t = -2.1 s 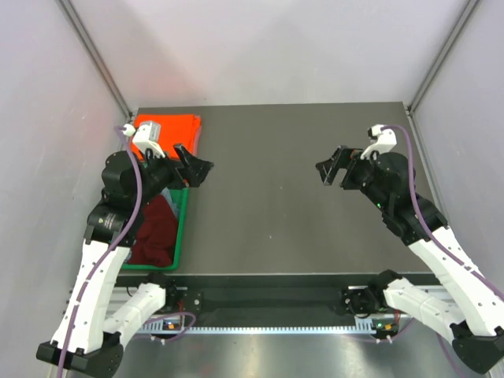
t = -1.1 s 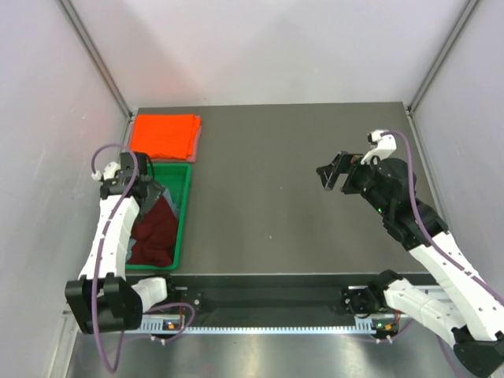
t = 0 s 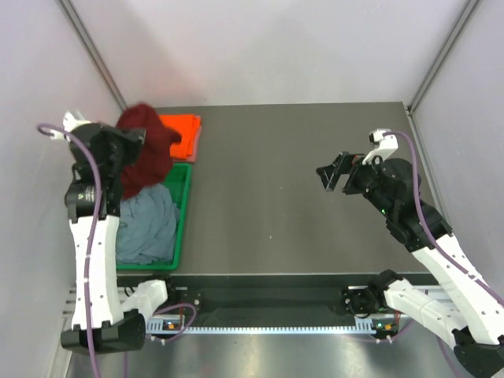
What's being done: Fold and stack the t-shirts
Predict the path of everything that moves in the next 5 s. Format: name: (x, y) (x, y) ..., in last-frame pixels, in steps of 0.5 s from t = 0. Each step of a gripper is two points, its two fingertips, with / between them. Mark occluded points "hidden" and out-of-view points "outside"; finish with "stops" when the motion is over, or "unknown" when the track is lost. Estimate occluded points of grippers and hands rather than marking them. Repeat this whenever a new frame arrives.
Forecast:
dark red t-shirt: (143, 150) (225, 133) (302, 213) (303, 214) (304, 213) (308, 192) (312, 170) (309, 187) stops
robot's left gripper: (143, 133)/(143, 133) (260, 132)/(260, 132) (255, 222)/(271, 216) (251, 204)/(269, 201) (252, 228)/(265, 224) (268, 172)/(268, 172) (236, 208)/(236, 208) (221, 218)/(237, 214) (232, 185)/(247, 181) (238, 174)/(251, 168) (246, 174)/(256, 169)
robot's right gripper: (320, 167)/(347, 166) (325, 162)/(352, 163) (315, 168)/(340, 170) (323, 180)/(339, 185) (311, 184)/(322, 188) (334, 117)/(334, 117) (366, 183)/(366, 183) (360, 196)/(372, 202) (355, 170)/(366, 174) (347, 161)/(357, 165) (342, 162)/(353, 165)

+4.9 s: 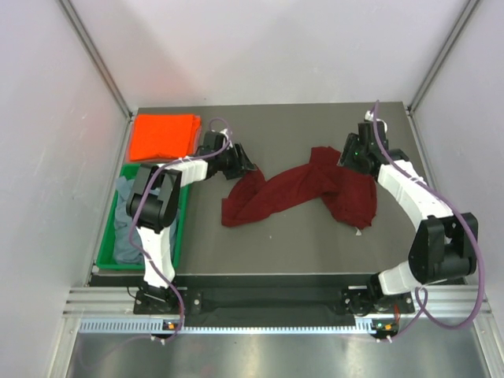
dark red t-shirt: (309, 187) (309, 187) (309, 187) (309, 187) (309, 187) (308, 187) (306, 184) (306, 183) (310, 177) (319, 179) (319, 179)
robot's left gripper: (246, 174)/(256, 169) (249, 170)/(256, 166) (253, 165)/(253, 164) (248, 165)/(255, 161) (252, 166)/(257, 163) (256, 162)/(256, 162) (259, 147)/(259, 147) (256, 155)/(256, 155) (247, 119)/(247, 119) (233, 187)/(233, 187) (235, 195)/(235, 195)
robot's right gripper: (342, 162)/(353, 166) (351, 161)/(363, 166) (352, 153)/(367, 160) (348, 153)/(362, 160) (352, 153)/(366, 161) (353, 148)/(365, 154) (350, 150)/(356, 154) (351, 156)/(351, 156) (379, 108)/(379, 108) (360, 152)/(369, 157) (355, 137)/(363, 140)

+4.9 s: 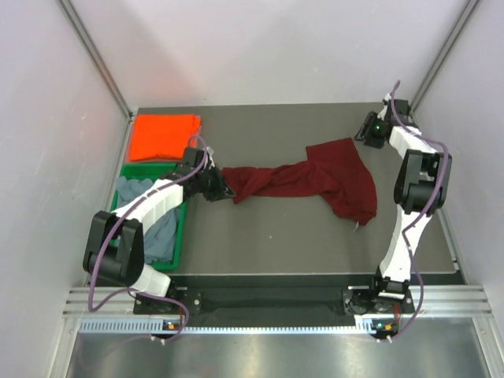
dark red t-shirt: (319, 179) (319, 179) (320, 179) (319, 165) (330, 136) (324, 176) (323, 185) stops
robot's left gripper: (235, 195)/(235, 195) (238, 188)/(238, 188) (241, 187)/(241, 187) (238, 130)/(238, 130) (212, 124)/(212, 124) (214, 182)/(214, 182) (217, 189)/(217, 189) (218, 177)/(218, 177) (222, 174)/(222, 174) (224, 171)/(224, 171) (217, 155)/(217, 155)
robot's right gripper: (355, 140)/(363, 143) (346, 136)/(354, 138) (346, 139)/(348, 139) (372, 101)/(372, 101) (456, 92)/(456, 92) (403, 182)/(414, 188) (355, 137)/(366, 140) (343, 127)/(355, 129) (340, 136)/(350, 137) (339, 136)/(342, 137) (355, 126)/(355, 126)

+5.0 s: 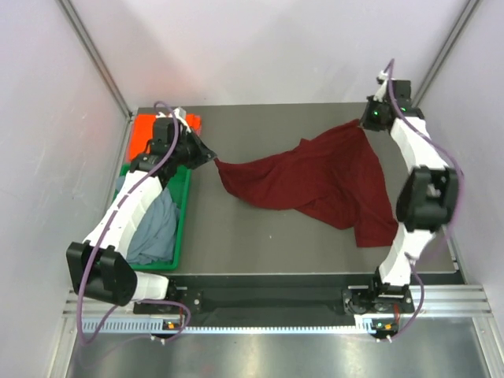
dark red t-shirt: (323, 181) (324, 199) (324, 199) (324, 199) (324, 199) (324, 199) (326, 191) (324, 183) (327, 187) (325, 189) (320, 194)
robot's left gripper: (216, 156)/(216, 156) (209, 184)/(209, 184) (212, 187)/(212, 187) (214, 188)/(214, 188) (216, 187)/(216, 187) (216, 186)/(216, 186) (214, 177)/(214, 177) (213, 172)/(213, 172) (216, 198)/(216, 198) (216, 199)/(216, 199) (217, 206)/(217, 206)
robot's right gripper: (358, 126)/(358, 126) (368, 215)/(372, 217) (351, 164)/(357, 166) (334, 157)/(341, 157) (350, 175)/(356, 176) (351, 179)/(354, 179) (355, 164)/(355, 164) (367, 152)/(367, 152) (365, 162)/(374, 164) (346, 155)/(353, 156) (341, 190)/(347, 191)

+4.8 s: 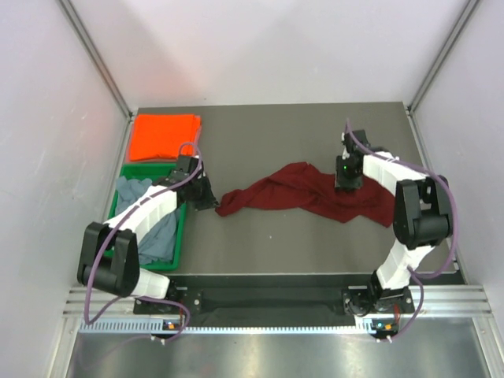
dark red t-shirt: (320, 194) (320, 194) (321, 192) (326, 185) (328, 168) (331, 144) (343, 194) (313, 186) (316, 132) (342, 134) (338, 183)
robot's left gripper: (218, 205)/(218, 205) (215, 206)/(215, 206) (215, 206)/(215, 206) (215, 199)/(215, 199) (207, 153)/(207, 153) (185, 90)/(185, 90) (154, 108)/(154, 108) (183, 91)/(183, 91) (179, 66)/(179, 66) (165, 88)/(165, 88) (177, 102)/(177, 102)
robot's right gripper: (339, 188)/(345, 189) (346, 167)/(356, 169) (342, 175)/(350, 177) (348, 164)/(348, 164) (375, 107)/(375, 107) (452, 77)/(452, 77) outside (438, 51)/(438, 51) (428, 27)/(428, 27) outside outside

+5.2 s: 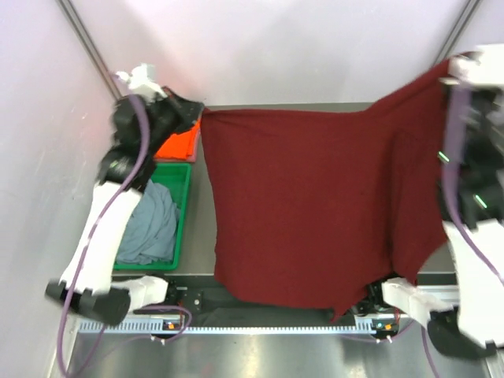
dark red t-shirt: (323, 201) (311, 181) (309, 175) (309, 179) (309, 187) (309, 190) stops
robot's left gripper: (202, 104)/(202, 104) (222, 105)/(222, 105) (219, 102)/(219, 102) (227, 114)/(227, 114) (223, 126)/(223, 126) (220, 150)/(220, 150) (216, 159)/(217, 159) (217, 149)/(222, 147) (226, 154)/(231, 152) stops
robot's right gripper: (478, 53)/(478, 53) (383, 85)/(383, 85) (365, 87)/(365, 87) (375, 98)/(375, 98) (376, 128)/(376, 128) (375, 154)/(375, 154) (369, 177)/(369, 177) (361, 158)/(373, 160) (340, 154)/(349, 153) (337, 161)/(344, 160) (338, 162)/(338, 162)

